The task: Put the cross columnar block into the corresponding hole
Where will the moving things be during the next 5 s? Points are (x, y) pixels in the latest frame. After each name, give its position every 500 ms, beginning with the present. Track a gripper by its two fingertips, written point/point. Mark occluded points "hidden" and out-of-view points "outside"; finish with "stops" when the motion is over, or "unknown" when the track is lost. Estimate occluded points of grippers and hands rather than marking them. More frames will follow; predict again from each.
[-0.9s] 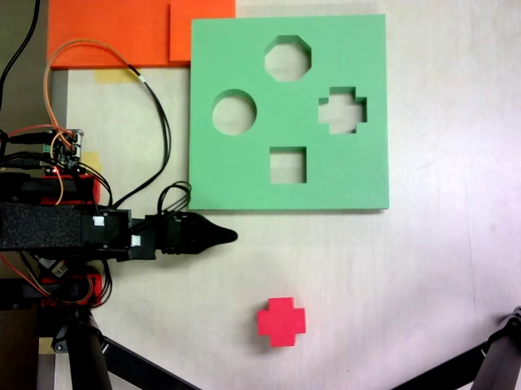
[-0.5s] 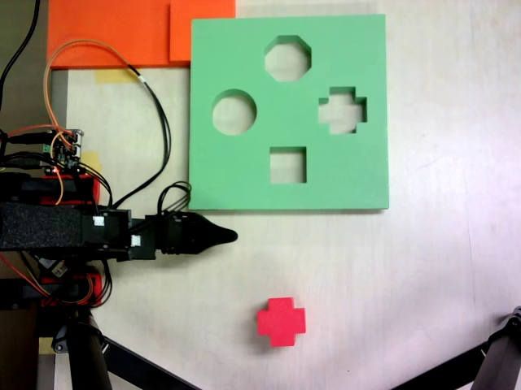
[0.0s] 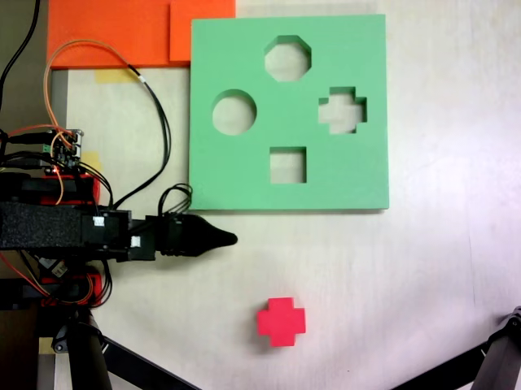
red cross-shaped block: (282, 322) (282, 322) (282, 322) (282, 322) (282, 322) (282, 321) (282, 311) (282, 271) (296, 213) (321, 151) (329, 125)
black robot gripper: (237, 239)/(234, 239) (217, 279)/(208, 260) (243, 305)/(240, 288) (265, 342)/(263, 302) (281, 369)/(279, 305) (285, 362)/(282, 304) (283, 332)/(281, 292) (278, 296)/(279, 251) (289, 239)/(292, 192) (316, 177)/(318, 130) (330, 151)/(328, 104)

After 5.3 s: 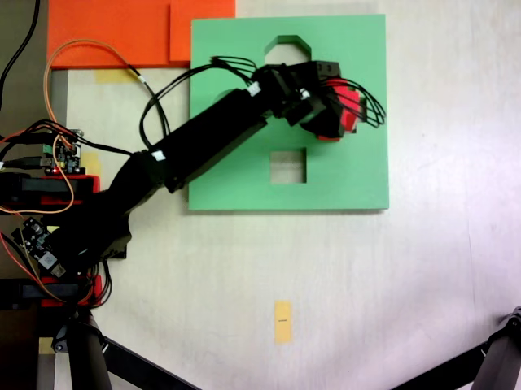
red cross-shaped block: (333, 110) (336, 106) (342, 99) (346, 94) (344, 99) (345, 100) (344, 102) stops
black robot gripper: (338, 136)/(335, 89) (347, 130)/(337, 84) (354, 121)/(341, 76) (358, 117)/(345, 73) (356, 121)/(342, 77) (358, 122)/(343, 77) (354, 125)/(342, 80) (348, 129)/(338, 80) (339, 136)/(330, 78) (283, 160)/(265, 119) (283, 257)/(260, 228)

